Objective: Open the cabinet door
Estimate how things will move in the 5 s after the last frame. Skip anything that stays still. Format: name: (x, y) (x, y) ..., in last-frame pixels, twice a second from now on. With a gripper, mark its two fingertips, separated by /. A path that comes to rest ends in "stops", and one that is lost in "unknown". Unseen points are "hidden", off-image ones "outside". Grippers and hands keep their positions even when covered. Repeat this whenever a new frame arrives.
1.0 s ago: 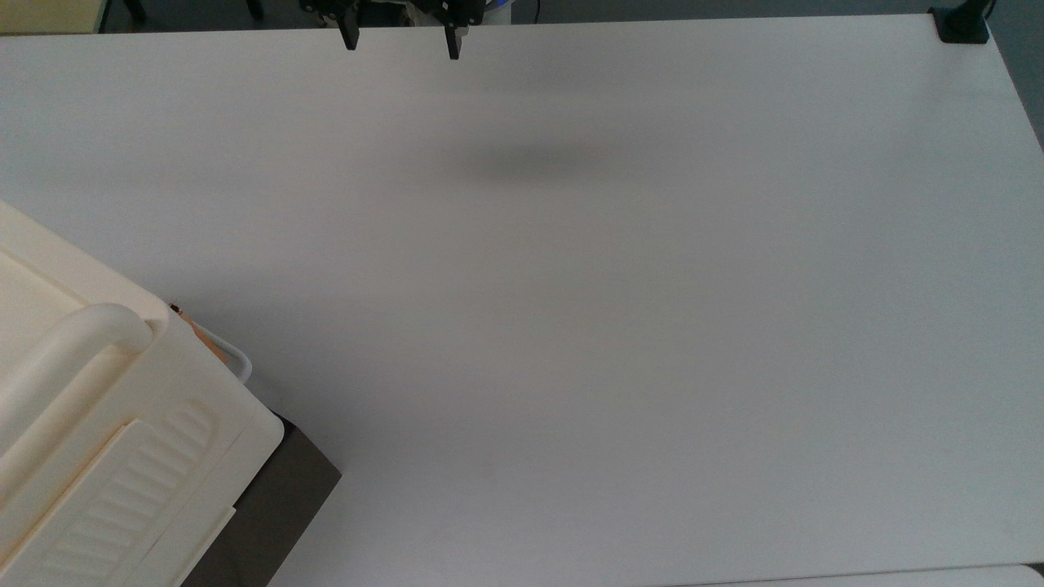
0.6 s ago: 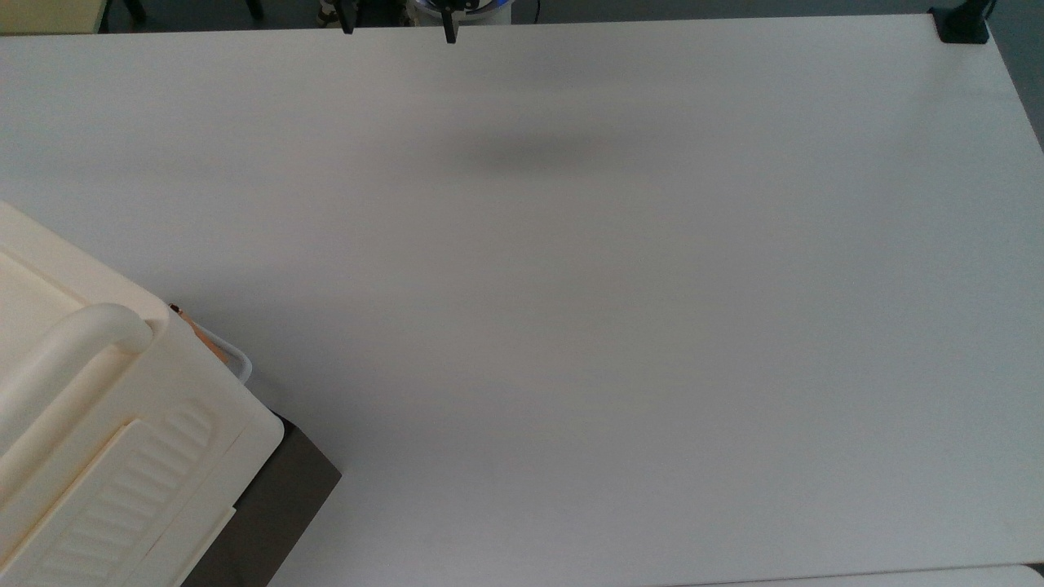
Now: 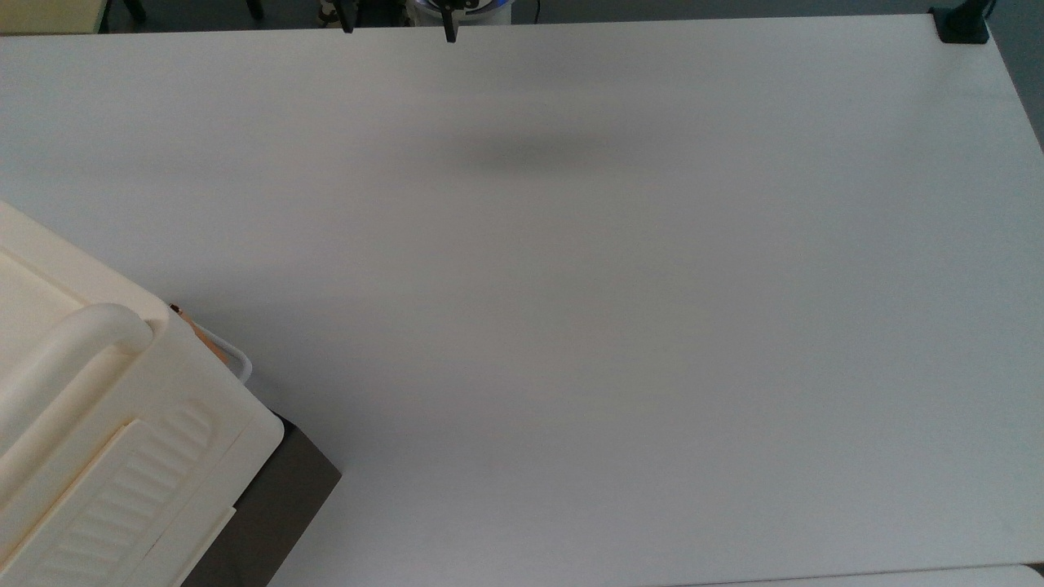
cream cabinet door with orange handle: (101, 271) (101, 271) (101, 271) (101, 271) (101, 271) (101, 271) (101, 271) (101, 270) (104, 267) (119, 257) (133, 232)
gripper: (359, 32)/(452, 39) (351, 51)/(447, 59) (250, 138)/(346, 157) (203, 256)/(300, 284) (133, 290)/(226, 326) (114, 300)/(199, 333) (162, 325)/(201, 341) (185, 334)/(199, 339) (185, 329)/(200, 335) (218, 291)/(232, 296) (249, 253)/(264, 258)

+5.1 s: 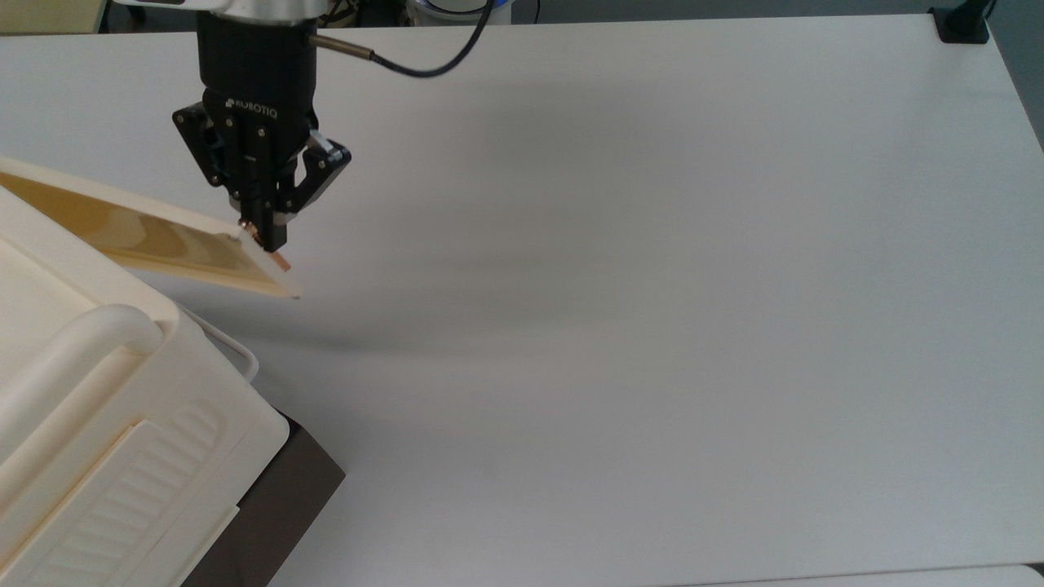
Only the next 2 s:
cream cabinet door with orange handle: (135, 227) (152, 176) (158, 141) (159, 126) (158, 122)
gripper: (257, 245)/(271, 250) (296, 174)/(354, 184) (299, 104)/(395, 110) (300, 15)/(398, 16) (293, 6)/(389, 7)

